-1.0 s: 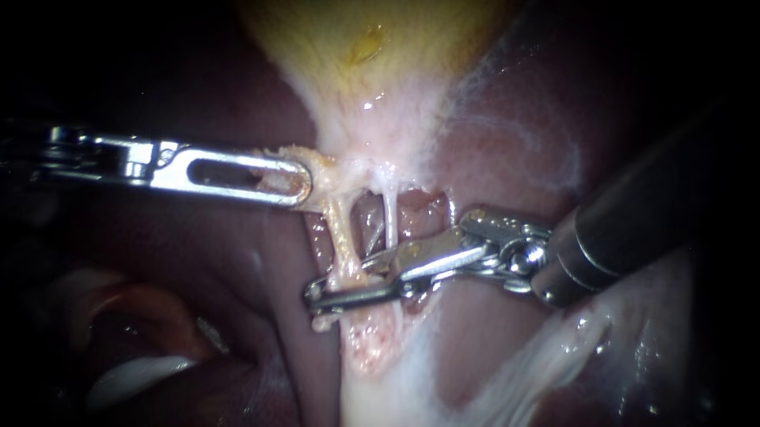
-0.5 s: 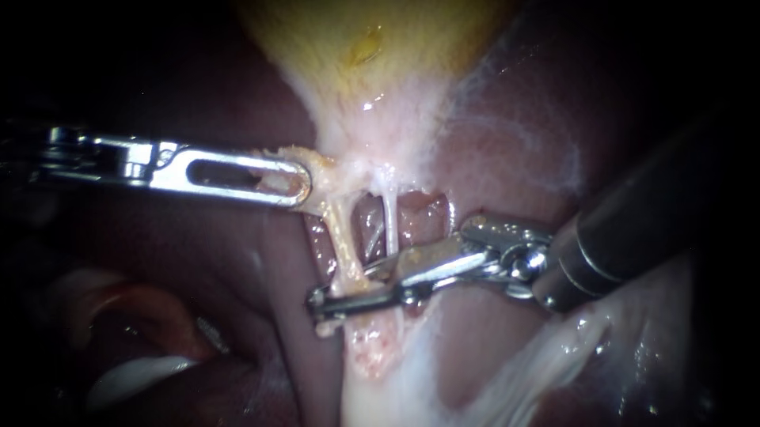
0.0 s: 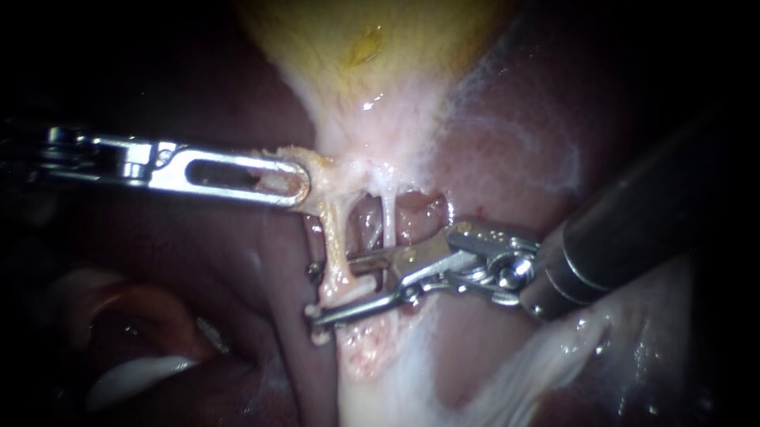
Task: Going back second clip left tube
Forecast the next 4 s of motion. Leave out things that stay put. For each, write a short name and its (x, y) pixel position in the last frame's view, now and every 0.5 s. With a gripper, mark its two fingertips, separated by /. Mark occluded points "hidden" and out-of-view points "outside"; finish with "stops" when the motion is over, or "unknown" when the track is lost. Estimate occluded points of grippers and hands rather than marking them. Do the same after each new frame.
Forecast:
yellowish tube (cystic duct): (336, 251) (342, 253) (338, 251) (337, 251) (337, 251) (337, 252) (341, 253) (351, 257) (362, 261)
left gripper: (310, 187)/(304, 178) (309, 187)/(303, 178) (308, 187)/(302, 178) (308, 187)/(302, 178) (308, 187)/(302, 178) (308, 187)/(302, 178) (315, 189)/(309, 179) (332, 195)/(327, 184) (350, 200)/(344, 190)
right gripper: (310, 270)/(310, 321) (319, 273)/(321, 325) (333, 265)/(330, 333) (358, 249)/(349, 317) (398, 218)/(403, 290) (449, 205)/(456, 281) (457, 205)/(466, 280) stops

